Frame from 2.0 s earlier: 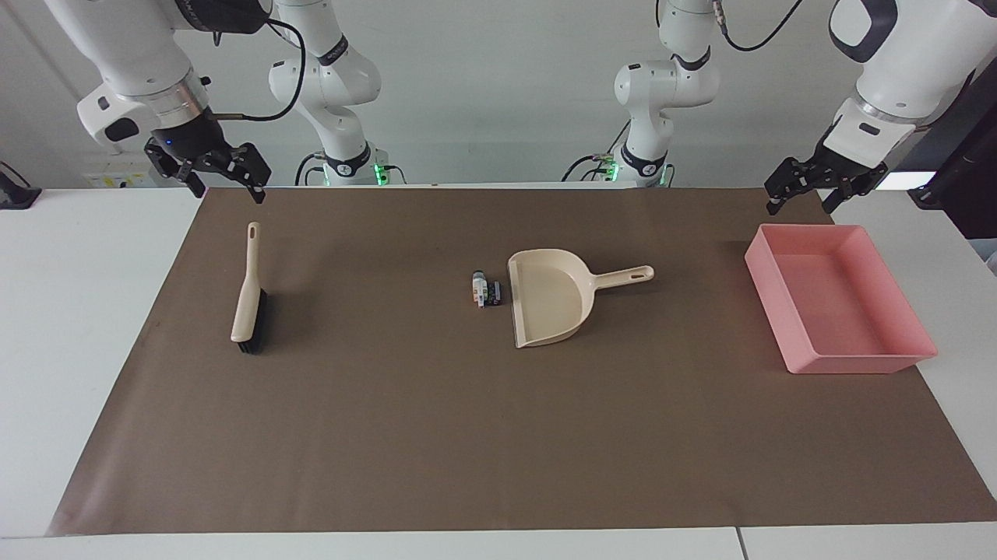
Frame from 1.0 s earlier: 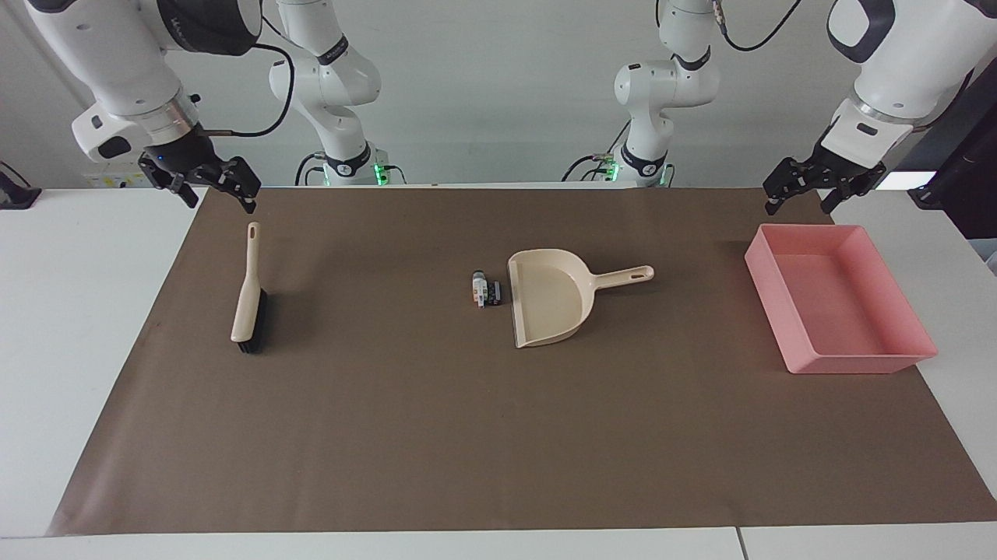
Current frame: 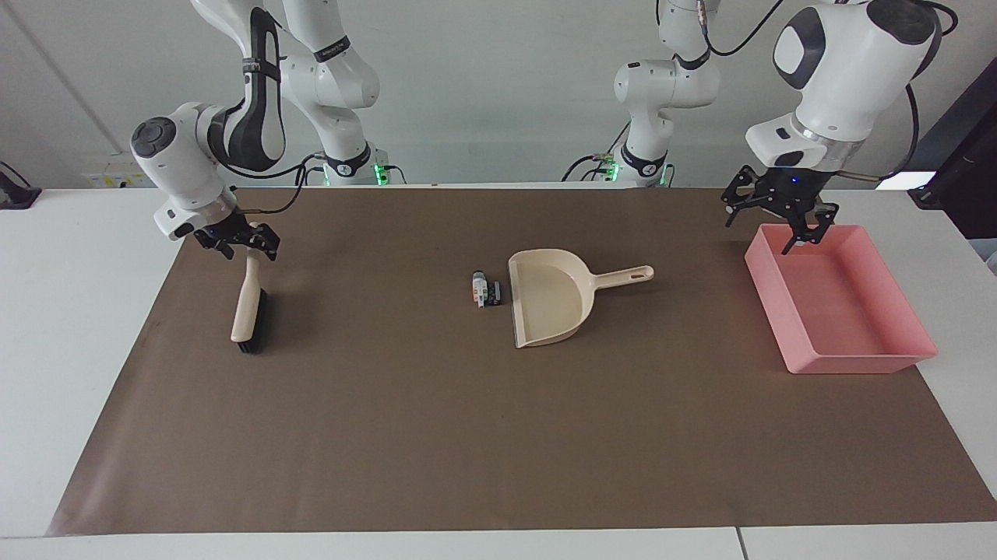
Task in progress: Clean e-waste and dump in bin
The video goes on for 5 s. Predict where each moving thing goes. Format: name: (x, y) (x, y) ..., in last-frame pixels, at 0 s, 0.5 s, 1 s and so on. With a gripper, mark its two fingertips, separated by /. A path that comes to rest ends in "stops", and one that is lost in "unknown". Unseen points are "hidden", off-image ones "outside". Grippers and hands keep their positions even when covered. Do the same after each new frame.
beige hand brush: (249, 296) (249, 296) (249, 296) (246, 295) (257, 292) (317, 287) (386, 277) (430, 274) (469, 271) (514, 260) (521, 255)
grey push-button switch: (480, 288) (480, 288) (480, 288) (480, 288) (480, 288) (480, 288) (480, 288) (480, 288) (496, 287) (532, 283) (560, 275)
black capacitor: (494, 292) (494, 292) (494, 292) (494, 292) (494, 292) (494, 292) (494, 292) (494, 292) (510, 291) (545, 292) (579, 302)
robot's left gripper: (733, 224)/(785, 249) (694, 227)/(722, 264) (638, 250)/(654, 284) (609, 257)/(621, 289) (606, 268)/(617, 290) (611, 273)/(616, 283) (624, 271)/(627, 283) (624, 271)/(627, 282) (619, 272)/(622, 283) (617, 274)/(620, 285) (614, 280)/(617, 291)
robot's right gripper: (232, 256)/(272, 258) (237, 258)/(275, 259) (236, 258)/(268, 258) (246, 259)/(262, 259) (247, 254)/(258, 254) (312, 248)/(324, 248) (386, 232)/(398, 231) (418, 234)/(429, 233) (444, 239)/(455, 237) (505, 221)/(515, 217) (513, 212)/(523, 208)

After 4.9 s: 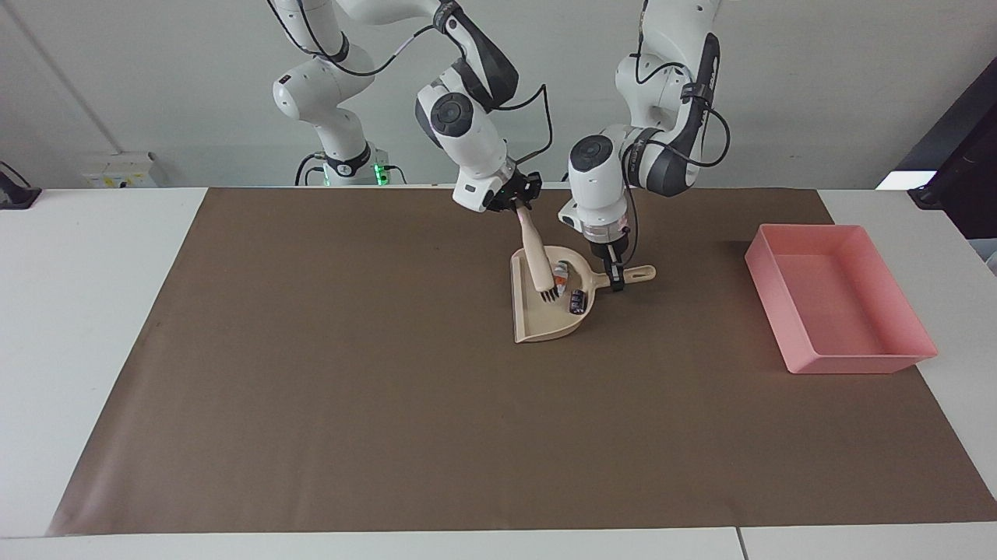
beige hand brush: (536, 254) (404, 267) (275, 289) (252, 299) stops
beige dustpan: (561, 291) (570, 291) (612, 288) (711, 277) (815, 267) (890, 261) (904, 261) (921, 260) (934, 234) (821, 254) (707, 274)
grey push-button switch: (559, 275) (567, 275) (609, 274) (705, 263) (807, 253) (885, 247) (878, 252) (809, 285) (788, 282) hidden hidden
black capacitor: (578, 302) (588, 302) (634, 301) (736, 288) (841, 278) (917, 274) (881, 276) (809, 319) stops
robot's left gripper: (615, 279)/(617, 289) (617, 280)/(620, 291) (669, 277)/(674, 289) (771, 261)/(780, 272) (883, 250)/(895, 261) (978, 245)/(987, 258) (995, 243)/outside outside outside (913, 224)/(921, 237) (763, 256)/(768, 269)
robot's right gripper: (517, 211)/(528, 207) (414, 214)/(426, 213) (270, 237)/(283, 237) (242, 257)/(254, 257) (247, 263)/(259, 262) (247, 263)/(259, 262) (199, 265)/(244, 264) (168, 218)/(221, 225) (177, 196)/(229, 208) stops

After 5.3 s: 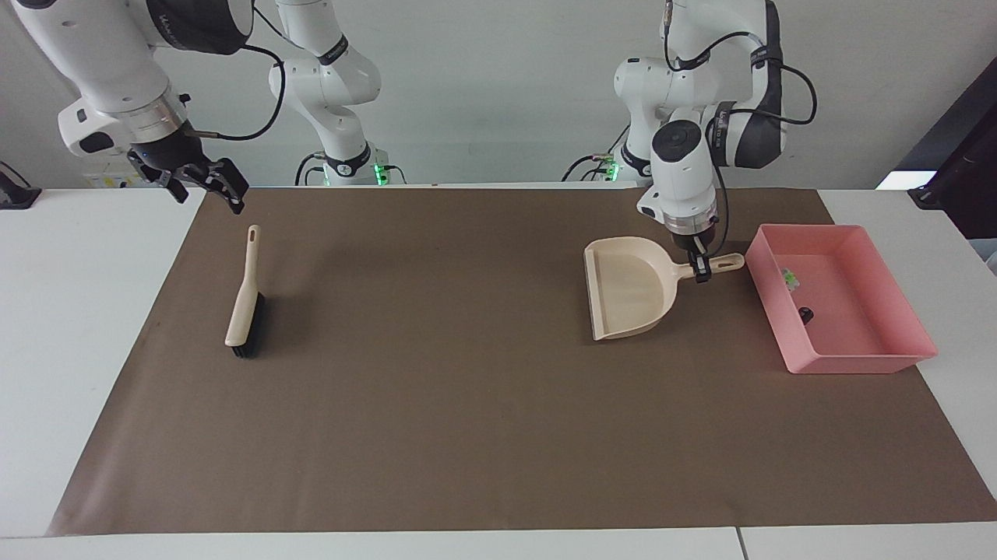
robot's left gripper: (701, 268)/(705, 280) (684, 283)/(687, 295) (685, 273)/(694, 297) (733, 237)/(769, 262) (739, 239)/(786, 246) (773, 237)/(822, 237) (787, 207)/(837, 203) (776, 208)/(825, 204) stops

